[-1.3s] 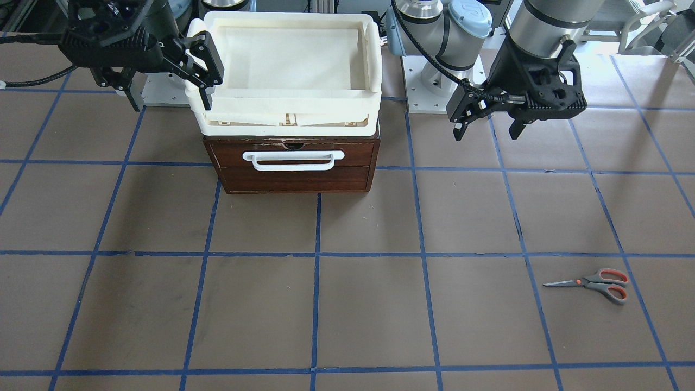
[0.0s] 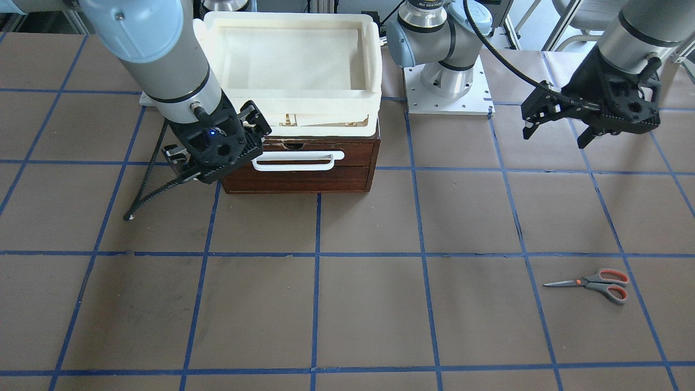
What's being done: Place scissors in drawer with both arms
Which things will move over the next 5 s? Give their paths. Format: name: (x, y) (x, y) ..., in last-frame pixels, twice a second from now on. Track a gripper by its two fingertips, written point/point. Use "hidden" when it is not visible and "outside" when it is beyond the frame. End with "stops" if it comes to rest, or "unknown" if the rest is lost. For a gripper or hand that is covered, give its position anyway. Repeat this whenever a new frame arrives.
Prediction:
wooden drawer with white handle: (293, 154) (293, 154) (293, 154) (293, 154) (293, 154) (293, 154) (293, 154) (294, 156) (294, 159) (294, 165) (293, 174)
robot's left gripper: (575, 146)/(525, 138) (637, 191)/(592, 172) (643, 241)/(609, 210) (626, 277)/(602, 243) (619, 289)/(599, 256) (611, 299)/(594, 265) (602, 301)/(586, 268) (600, 302)/(585, 271) (595, 297)/(587, 277) (594, 294)/(588, 280) (598, 294)/(592, 281)
robot's right gripper: (260, 151)/(214, 177) (292, 156)/(272, 197) (290, 161)/(288, 204) (296, 165)/(300, 197) (291, 162)/(295, 194) (290, 158)/(293, 191) (290, 157)/(293, 190) (292, 169)/(294, 194) (296, 181)/(298, 203) (299, 195)/(301, 218) (291, 210)/(292, 235)

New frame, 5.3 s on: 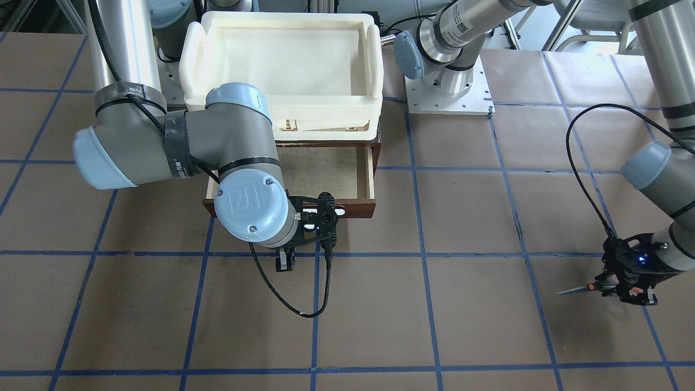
scissors with orange and grey handles: (607, 286) (609, 279) (610, 272) (610, 267) (604, 265) (572, 258) (512, 243) (445, 223) (377, 203) (330, 189) (318, 187)
robot's left gripper: (602, 294)/(596, 280) (607, 291)/(601, 275) (608, 280)/(602, 264) (614, 276)/(608, 259) (610, 274)/(604, 257) (587, 269)/(582, 253) (514, 248)/(510, 231) (429, 224)/(425, 207) (361, 203)/(356, 188) (323, 197)/(318, 183) (310, 198)/(305, 184)
robot's right gripper: (290, 222)/(291, 246) (292, 236)/(293, 261) (295, 246)/(296, 271) (294, 249)/(295, 280) (278, 225)/(266, 275) (221, 163)/(175, 205) (204, 116)/(140, 126) (199, 112)/(136, 111) (194, 90)/(130, 88) (195, 84)/(131, 82) (196, 84)/(132, 82)

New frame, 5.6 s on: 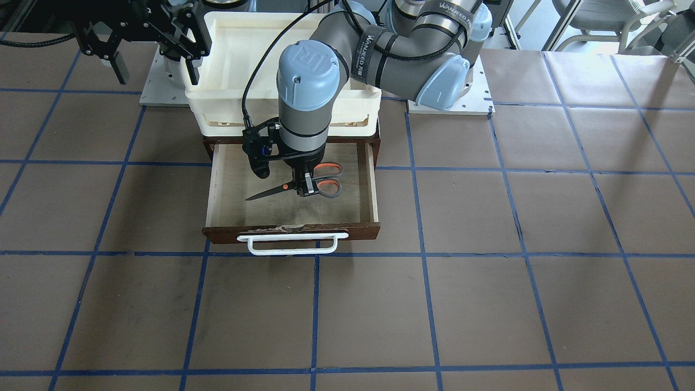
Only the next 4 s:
robot's left gripper: (301, 191)/(297, 177) (301, 194)/(294, 171) (307, 205)/(296, 178) (384, 222)/(358, 193) (481, 209)/(442, 188) (502, 176)/(457, 168) (496, 147)/(450, 143) (498, 130)/(445, 124) (504, 124)/(449, 118)

